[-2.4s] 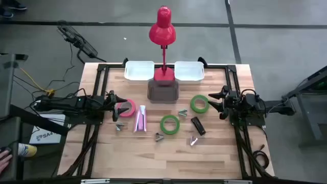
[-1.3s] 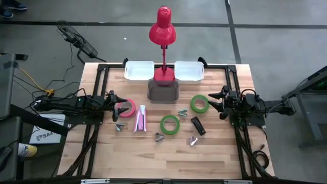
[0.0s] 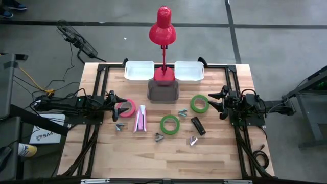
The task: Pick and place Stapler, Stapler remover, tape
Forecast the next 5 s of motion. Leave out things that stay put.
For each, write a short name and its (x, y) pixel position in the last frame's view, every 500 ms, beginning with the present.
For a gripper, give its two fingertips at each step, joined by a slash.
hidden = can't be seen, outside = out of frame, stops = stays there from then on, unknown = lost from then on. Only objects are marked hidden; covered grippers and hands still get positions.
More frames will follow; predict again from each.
robot's right gripper: (208, 101)/(208, 95) (208, 101)/(208, 95) (208, 101)/(208, 95) (208, 100)/(208, 94) (210, 90)/(212, 87) (207, 90)/(212, 88) (207, 90)/(213, 88) (207, 97)/(213, 95) (206, 101)/(212, 98) (205, 104)/(211, 102) (205, 106)/(210, 104)

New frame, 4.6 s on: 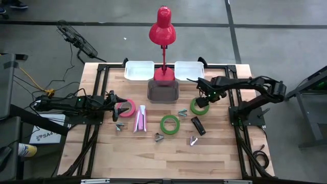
green tape roll: (199, 106) (200, 106) (201, 106) (200, 102) (196, 88) (191, 74) (189, 69) (189, 70) stops
robot's right gripper: (206, 105)/(211, 102) (205, 106)/(210, 104) (206, 105)/(208, 104) (205, 101)/(206, 100) (198, 74)/(200, 73) (195, 66)/(197, 66) (194, 69)/(196, 68) stops

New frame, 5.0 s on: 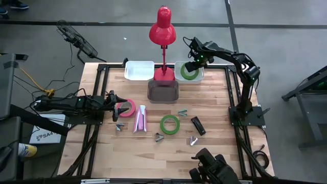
robot's right gripper: (194, 70)/(197, 68) (194, 70)/(199, 68) (193, 74)/(198, 71) (194, 80)/(199, 76) (192, 89)/(195, 84) (197, 100)/(201, 95) (199, 114)/(204, 109) (196, 124)/(204, 117) (194, 126)/(202, 120) (195, 127)/(203, 121) (194, 129)/(202, 123)

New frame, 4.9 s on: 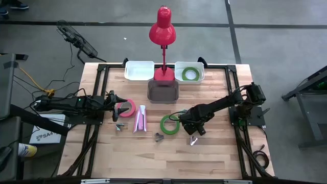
black stapler: (198, 126) (199, 126) (199, 125) (196, 119) (188, 107) hidden (167, 88) stops
robot's right gripper: (195, 128)/(202, 122) (196, 129)/(202, 124) (197, 127)/(200, 124) (194, 122)/(196, 119) (185, 108)/(186, 104) (176, 97)/(176, 93) (165, 89)/(164, 85) (166, 89)/(166, 85) (167, 90)/(167, 85) (168, 90)/(167, 85) (168, 90)/(168, 83)

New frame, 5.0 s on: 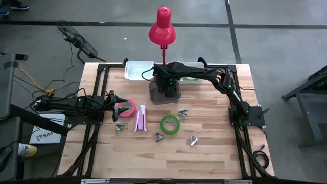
robot's right gripper: (168, 90)/(168, 83) (177, 97)/(177, 90) (187, 107)/(187, 100) (187, 114)/(186, 107) (184, 118)/(185, 107) (183, 119)/(184, 108) (184, 117)/(185, 109) (185, 114)/(185, 111) (186, 110)/(186, 108) (186, 104)/(186, 102) (181, 104)/(181, 102)

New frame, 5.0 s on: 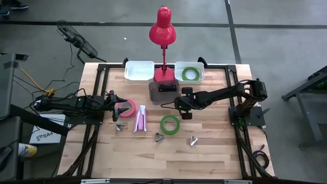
teal staple remover: hidden hidden (163, 100) (155, 100) (151, 99) stops
robot's left gripper: (127, 101)/(129, 109) (128, 99)/(130, 107) (127, 95)/(130, 102) (128, 93)/(131, 101) (133, 92)/(136, 100) (138, 93)/(140, 101) (143, 96)/(145, 104) (150, 96)/(152, 105) (150, 97)/(152, 104) (150, 98)/(151, 101) (149, 96)/(151, 99)
robot's right gripper: (181, 104)/(181, 102) (176, 104)/(176, 101) (166, 103)/(166, 100) (157, 101)/(157, 99) (152, 101)/(152, 99) (152, 100)/(152, 98) (152, 100)/(152, 98) (152, 101)/(152, 98) (152, 101)/(152, 98) (152, 101)/(152, 98) (153, 101)/(153, 95)

